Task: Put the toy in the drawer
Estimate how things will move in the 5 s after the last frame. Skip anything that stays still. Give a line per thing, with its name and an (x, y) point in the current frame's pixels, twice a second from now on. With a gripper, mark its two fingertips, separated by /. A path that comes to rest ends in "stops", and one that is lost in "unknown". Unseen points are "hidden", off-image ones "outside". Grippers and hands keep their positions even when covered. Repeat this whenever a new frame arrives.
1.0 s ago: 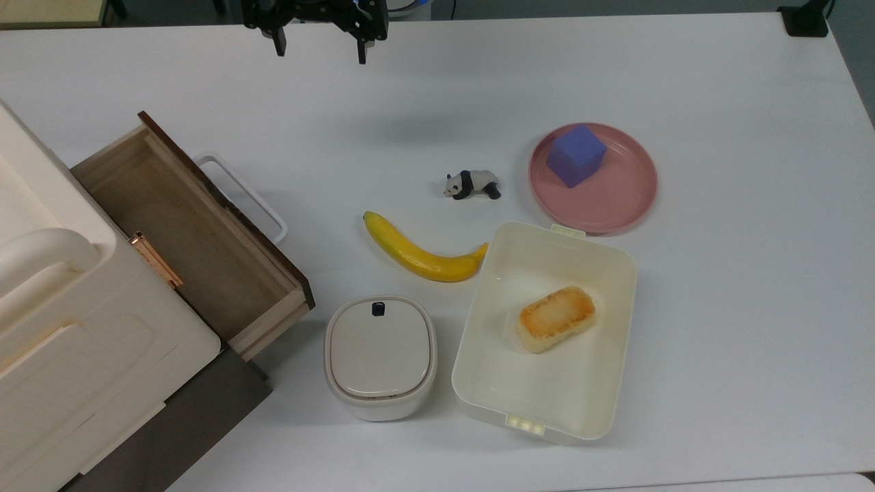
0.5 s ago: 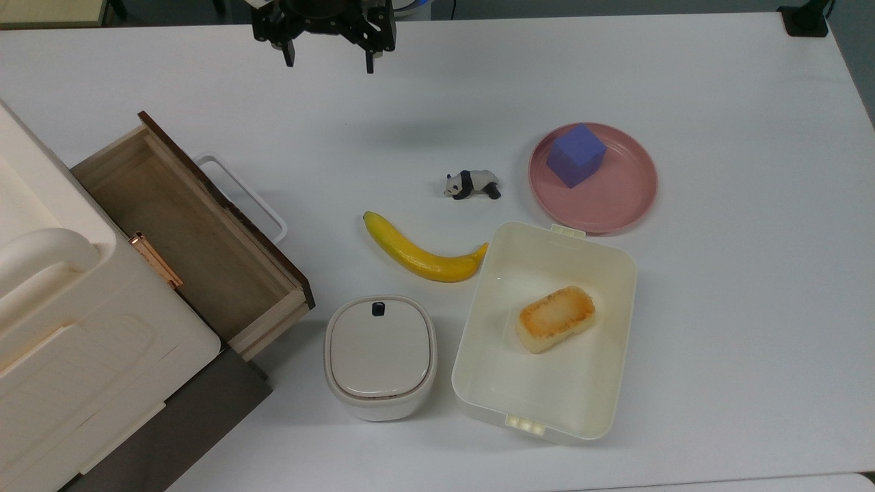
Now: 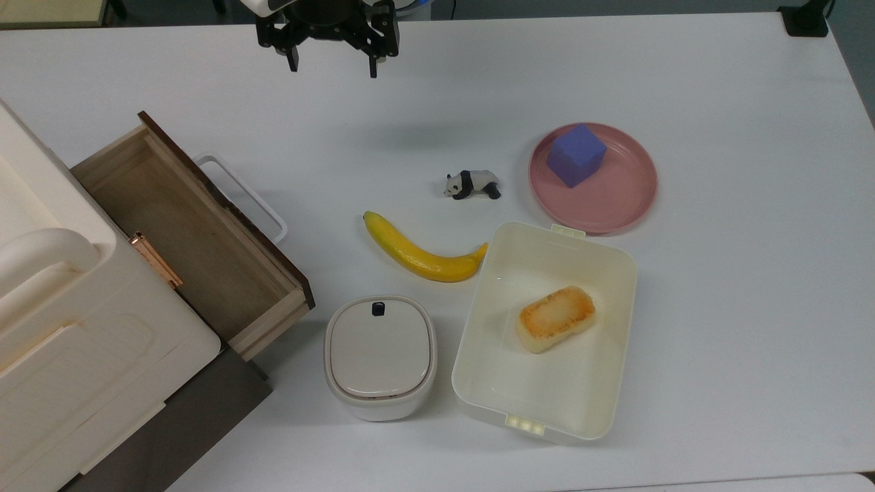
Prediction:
toy panda: (473, 184) (473, 184) (473, 184) (473, 184) (473, 184) (474, 192) (458, 187) (271, 178) (160, 203) (176, 231) (191, 247)
gripper: (299, 71)/(373, 75) (316, 81)/(388, 83) (341, 115)/(407, 114) (410, 130)/(468, 134) (452, 152)/(496, 176) (485, 189)/(509, 204) (472, 190)/(499, 203) (297, 162)/(328, 176) (168, 213)/(193, 230) (182, 226)/(215, 246) (188, 194)/(246, 223)

